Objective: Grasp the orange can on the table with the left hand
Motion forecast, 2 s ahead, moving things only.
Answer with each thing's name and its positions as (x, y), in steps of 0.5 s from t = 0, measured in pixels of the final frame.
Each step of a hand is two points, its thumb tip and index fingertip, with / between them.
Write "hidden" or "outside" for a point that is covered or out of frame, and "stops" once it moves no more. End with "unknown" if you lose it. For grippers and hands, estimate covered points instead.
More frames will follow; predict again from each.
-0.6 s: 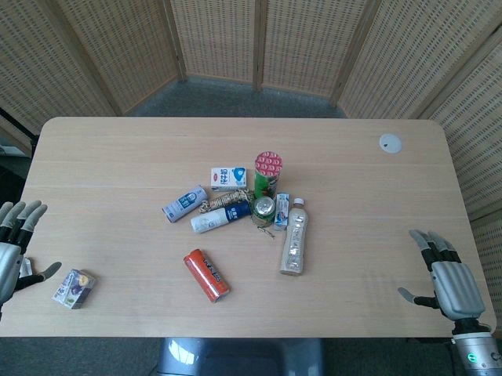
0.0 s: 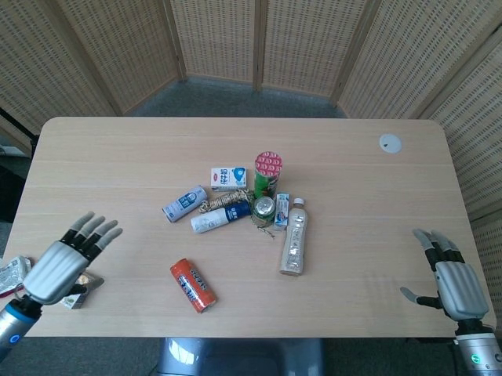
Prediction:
orange can: (193, 286) (181, 295) (176, 297) (173, 295) (169, 262)
left robot hand: (103, 280)/(122, 230) (187, 313)/(211, 291) (189, 320)/(221, 295) (185, 317)/(201, 302) (186, 286)/(200, 266)
right robot hand: (401, 288)/(413, 230) (410, 284)/(428, 226) (417, 283)/(437, 224) (415, 284)/(435, 225) (412, 285)/(430, 226)

